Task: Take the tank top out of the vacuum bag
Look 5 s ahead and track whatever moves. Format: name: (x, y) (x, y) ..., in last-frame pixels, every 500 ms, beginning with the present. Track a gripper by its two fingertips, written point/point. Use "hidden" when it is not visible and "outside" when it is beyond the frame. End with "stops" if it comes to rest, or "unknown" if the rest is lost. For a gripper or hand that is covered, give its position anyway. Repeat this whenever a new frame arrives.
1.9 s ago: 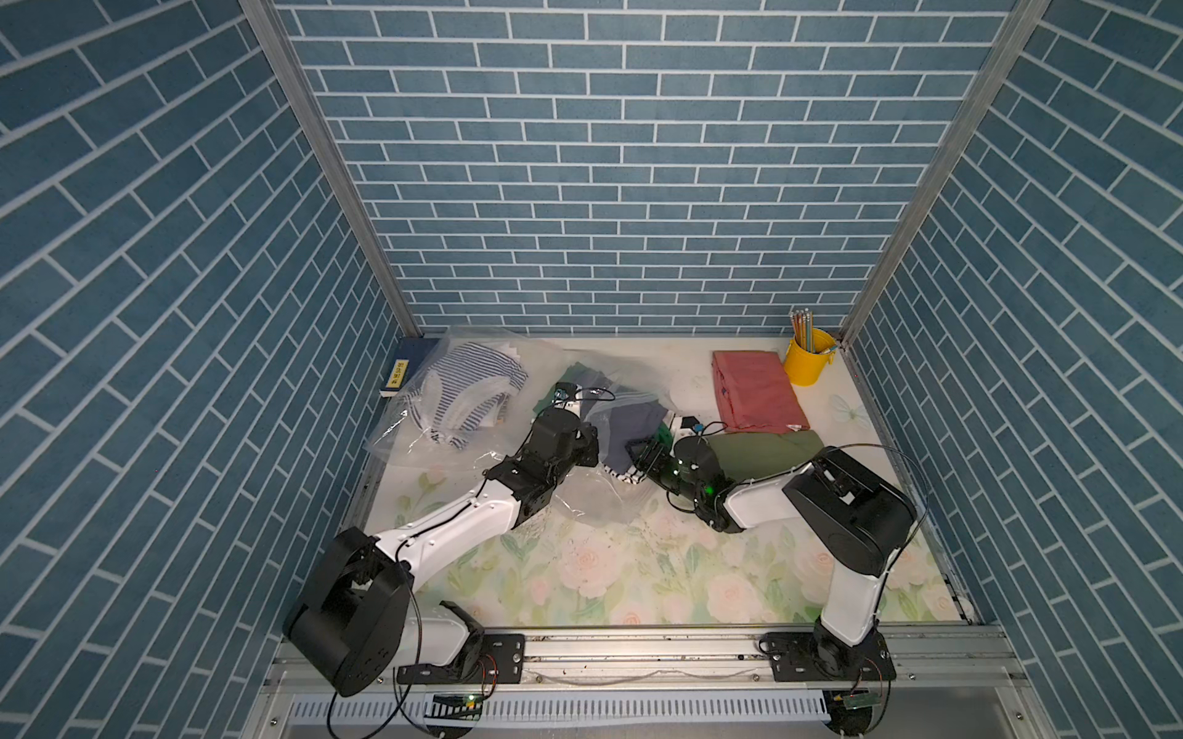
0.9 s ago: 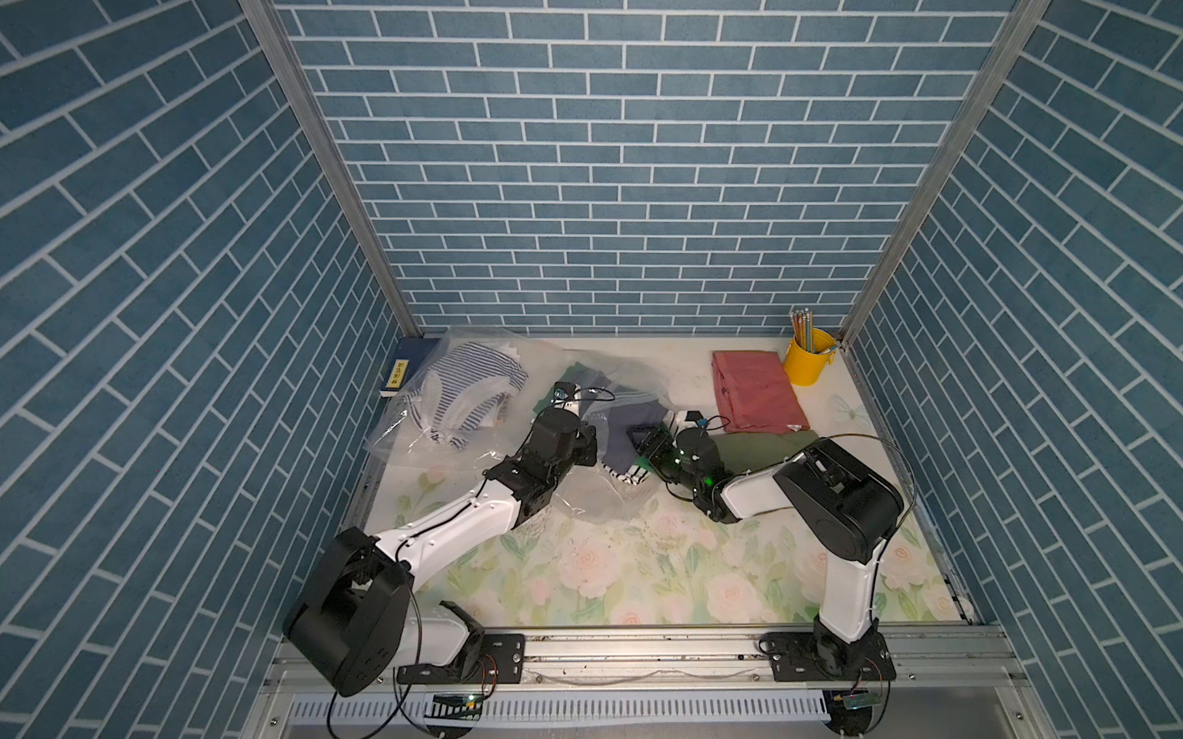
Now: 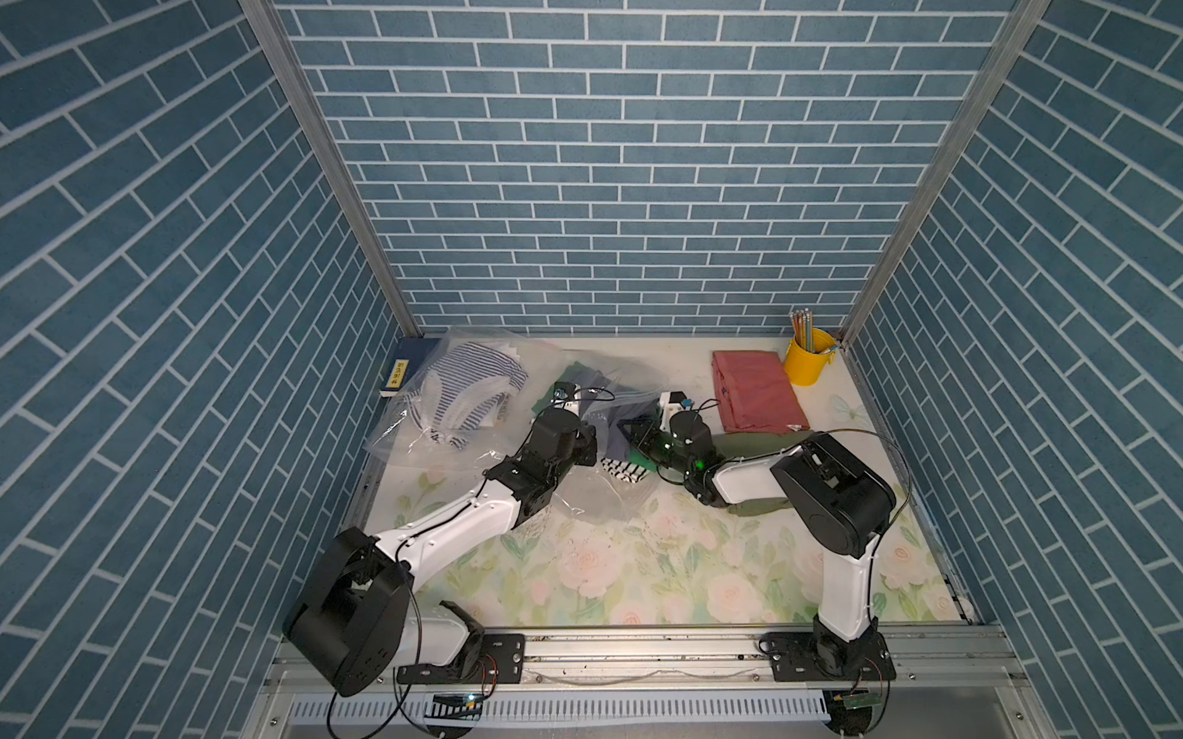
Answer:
slate blue folded garment: (616, 416) (616, 418) (626, 430) (631, 437) (628, 436) (643, 436) (670, 436) (702, 435) (726, 436) (739, 445) (755, 456)
robot's right gripper: (619, 425)/(622, 428) (613, 422)/(626, 434) (630, 429)/(631, 430) (640, 442)/(649, 451) (638, 444)/(651, 459) (630, 434)/(631, 435) (663, 438)/(666, 440) (722, 431)/(725, 432) (736, 426)/(738, 426) (744, 425)/(747, 425) (782, 442)/(786, 442)

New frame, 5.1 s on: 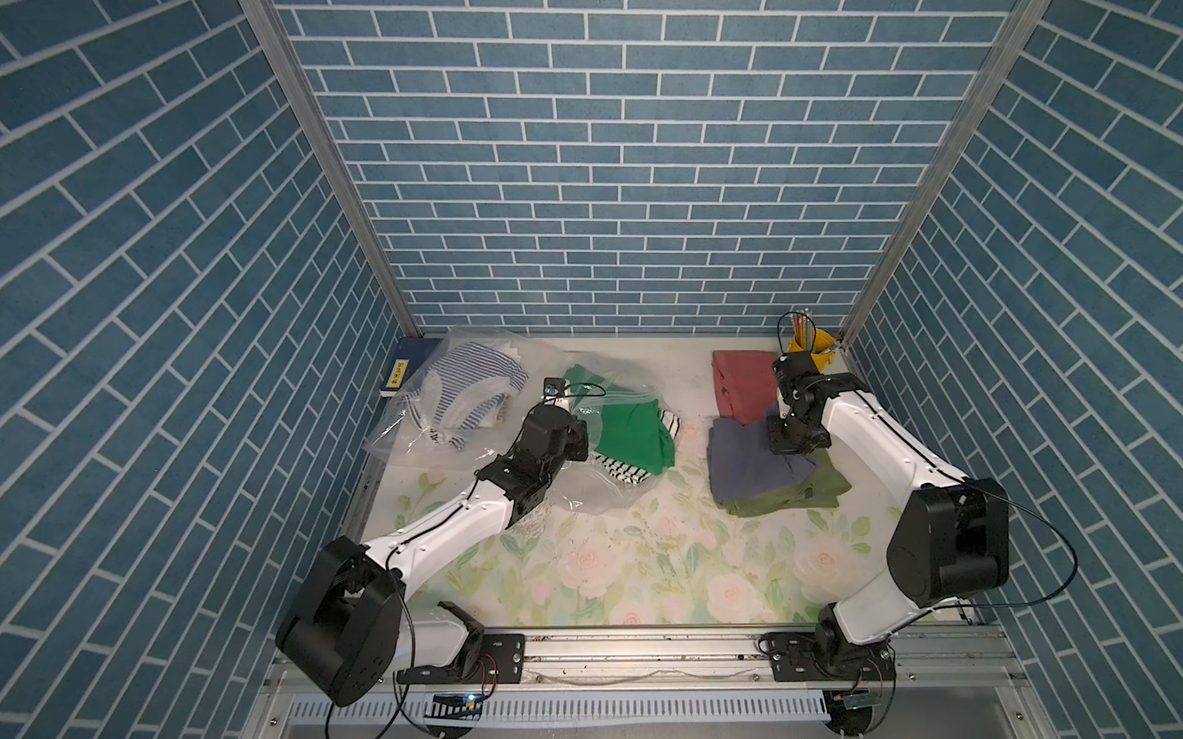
robot's right gripper: (787, 448)/(791, 448) (794, 460)/(821, 460) (803, 433)/(843, 444) (796, 485)/(827, 515) (821, 484)/(822, 485) (827, 475)/(828, 476) (794, 440)/(822, 458) (685, 438)/(713, 444) (641, 426)/(667, 430) (642, 435)/(667, 441) (619, 427)/(632, 429)

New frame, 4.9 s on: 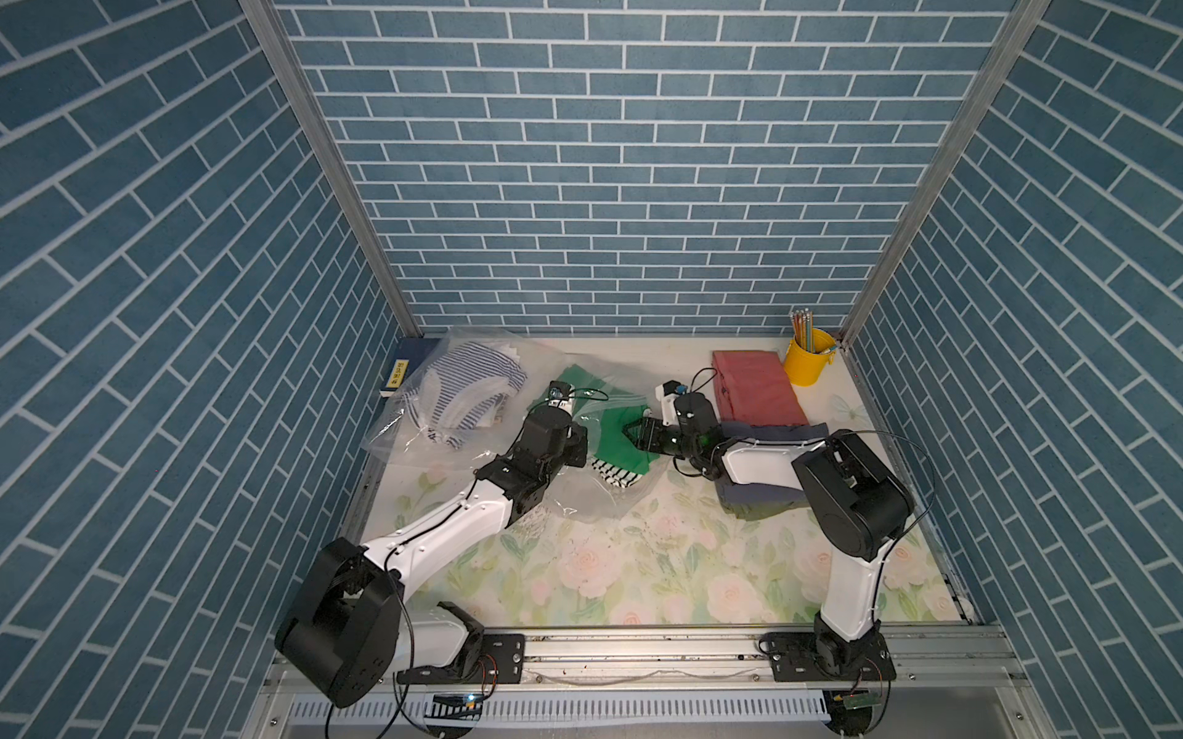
robot's right gripper: (623, 429)/(640, 432) (620, 430)/(636, 433) (622, 442)/(639, 445) (623, 459)/(649, 465) (628, 457)/(628, 457) (630, 451)/(644, 457) (626, 448)/(630, 451) (625, 448)/(640, 457) (617, 443)/(632, 453) (623, 435)/(624, 436) (625, 416)/(626, 417)

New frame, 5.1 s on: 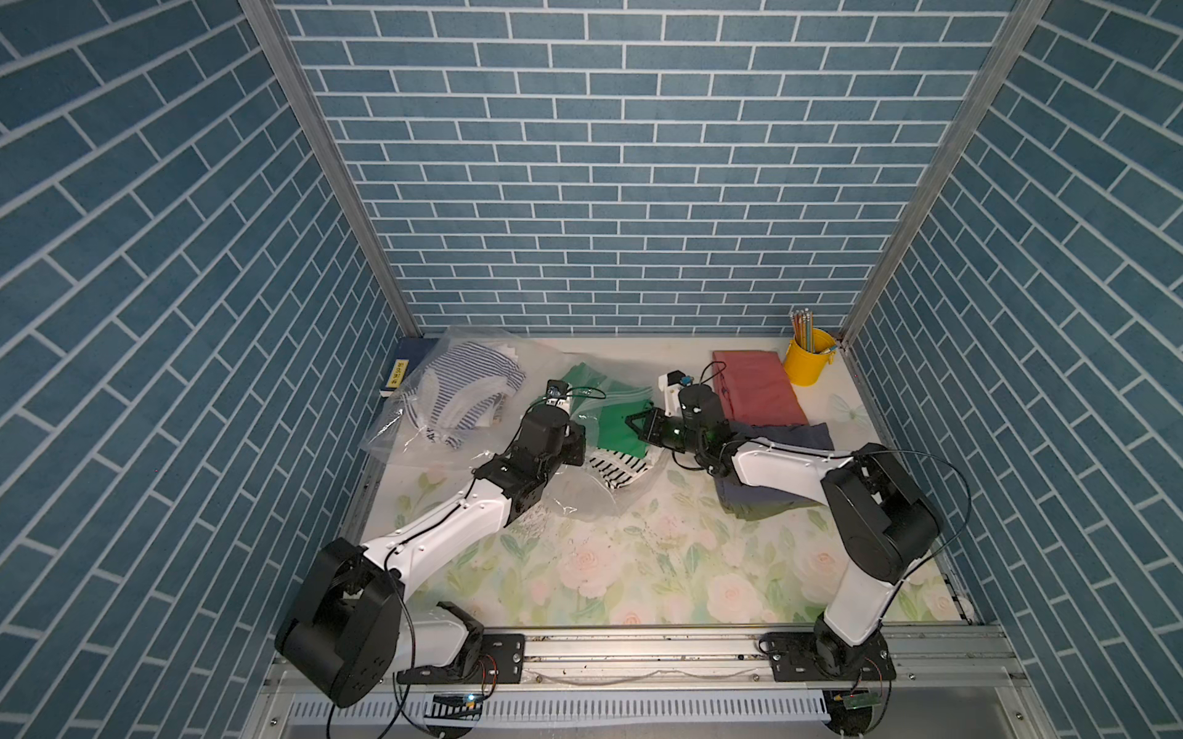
bright green garment: (608, 414) (647, 425) (686, 436) (679, 476) (679, 524) (697, 547) (697, 547) (701, 552) (713, 569) (715, 569) (736, 567)
robot's left gripper: (573, 424)/(574, 424) (572, 424)/(574, 424) (567, 422)/(568, 422) (557, 418)/(558, 418) (554, 417)/(555, 417) (552, 417)/(553, 417) stops
robot's right gripper: (629, 420)/(630, 420) (658, 427)/(659, 428) (695, 422)/(697, 422) (687, 441)/(688, 441) (720, 517)/(722, 517) (716, 491)/(761, 487) (633, 502)/(660, 494) (630, 520)/(655, 515) (653, 537)/(677, 533) (671, 546)/(692, 545) (701, 529)/(733, 537)

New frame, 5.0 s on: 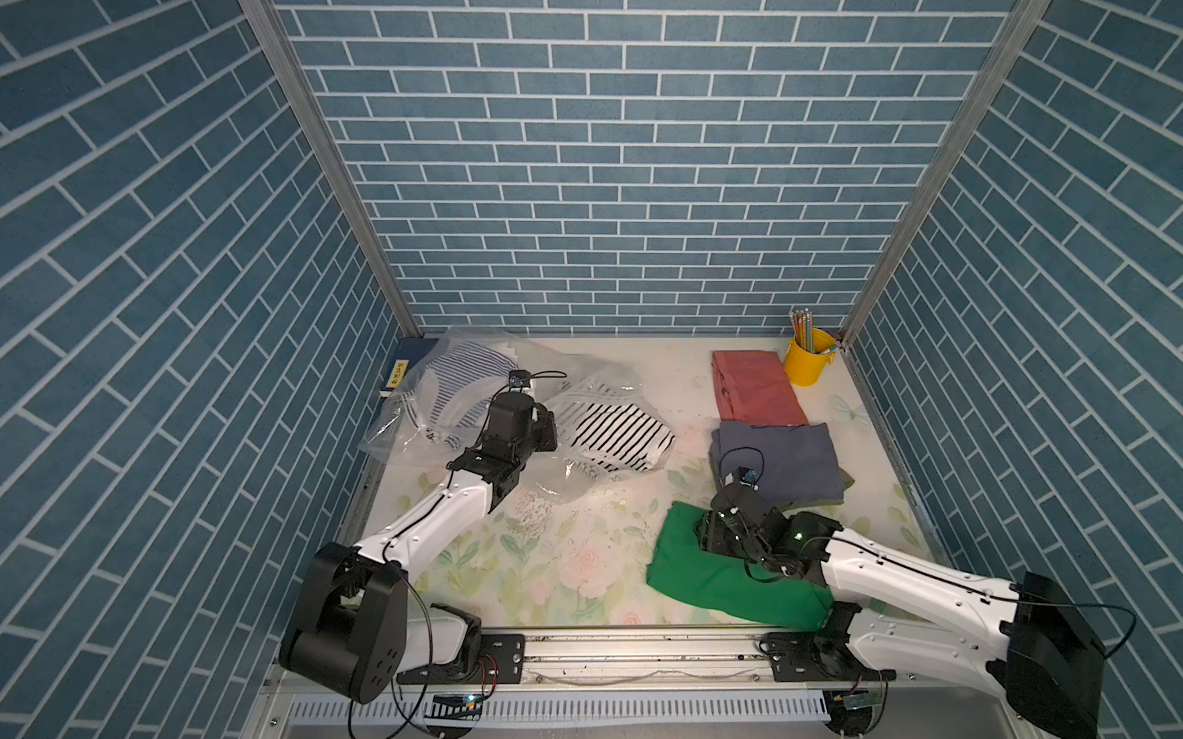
bright green garment: (736, 567) (739, 564) (752, 562) (768, 560) (769, 560) (769, 560) (769, 560) (773, 560) (787, 563) stops
robot's right gripper: (699, 528)/(729, 535) (746, 537)/(772, 561) (764, 513)/(789, 537) (787, 515)/(809, 539) (796, 527)/(816, 550) (803, 518)/(804, 519) (811, 547)/(811, 548) (794, 523)/(795, 524) (811, 546)/(812, 547) (797, 472)/(814, 489) (726, 427)/(759, 445)

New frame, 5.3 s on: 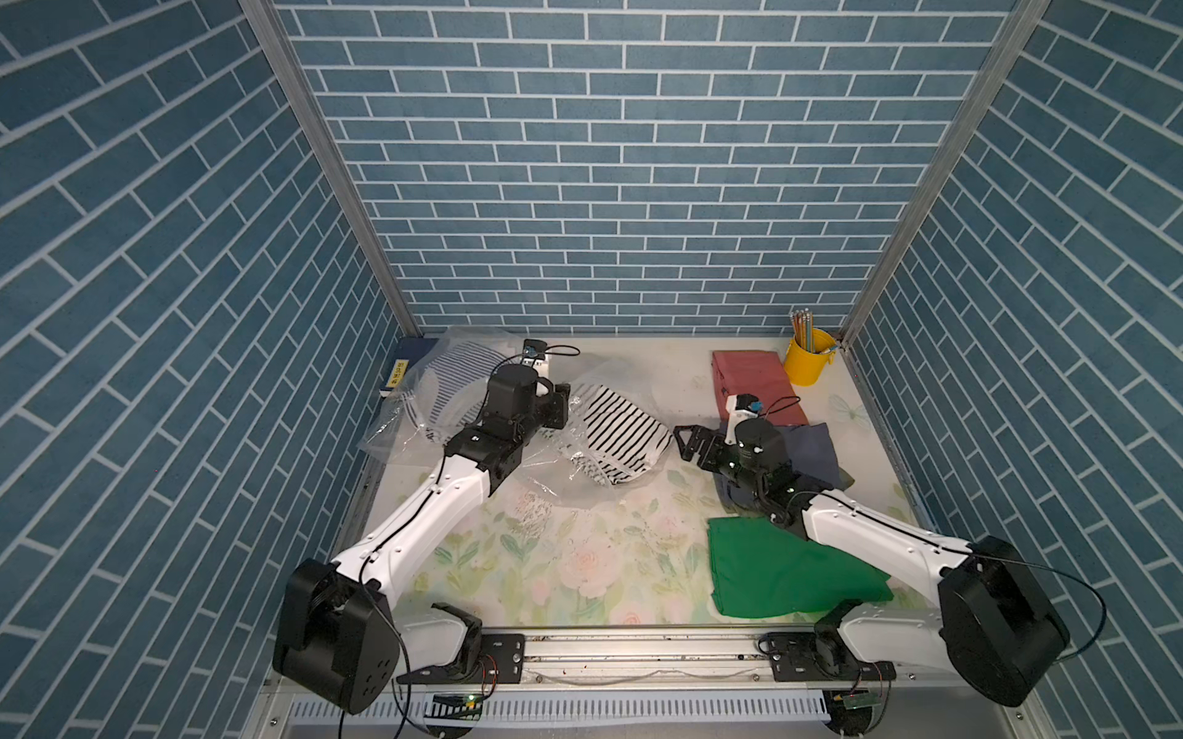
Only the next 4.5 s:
robot's left gripper: (545, 384)/(570, 388) (565, 404)/(566, 404) stops
robot's right gripper: (677, 430)/(712, 440) (645, 431)/(670, 441) (635, 447)/(654, 459) (631, 447)/(632, 448) (628, 438)/(628, 439) (618, 427)/(619, 427) (633, 438)/(634, 438) (631, 438)/(652, 448) (631, 444)/(646, 458) (639, 458)/(653, 475)

